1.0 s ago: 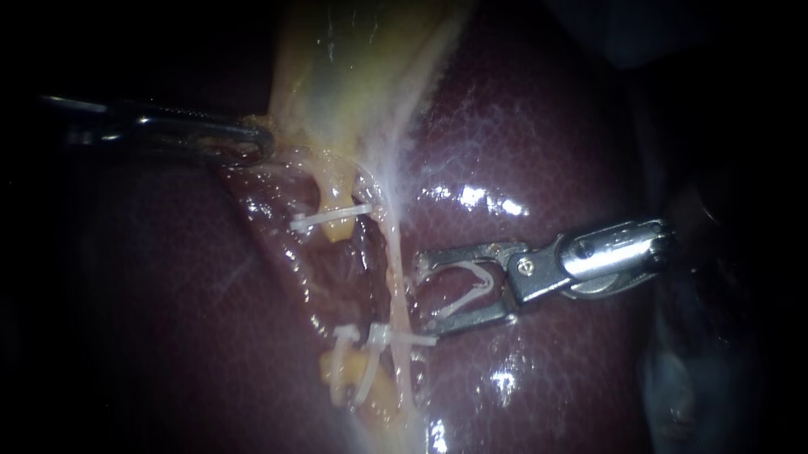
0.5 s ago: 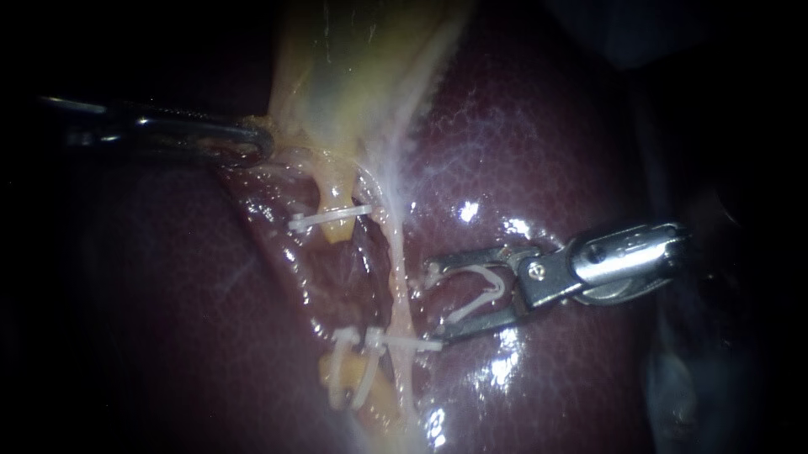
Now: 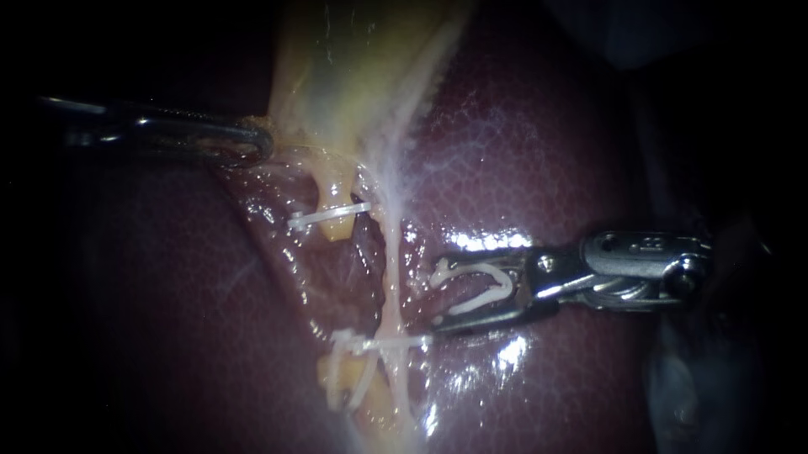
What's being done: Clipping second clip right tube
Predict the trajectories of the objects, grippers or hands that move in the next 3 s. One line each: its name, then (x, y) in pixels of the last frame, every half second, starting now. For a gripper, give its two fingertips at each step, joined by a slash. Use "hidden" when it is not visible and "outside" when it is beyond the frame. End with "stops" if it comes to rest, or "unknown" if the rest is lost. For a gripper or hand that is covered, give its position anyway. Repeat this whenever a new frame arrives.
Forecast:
white surgical clip: (476, 288) (473, 294) (447, 301) (404, 310) (394, 318) stops
right gripper: (437, 267)/(433, 327) (432, 278)/(429, 328) (407, 289)/(402, 333) (367, 299)/(358, 344) (347, 306)/(348, 357) (345, 317)/(347, 348) (341, 319)/(342, 340)

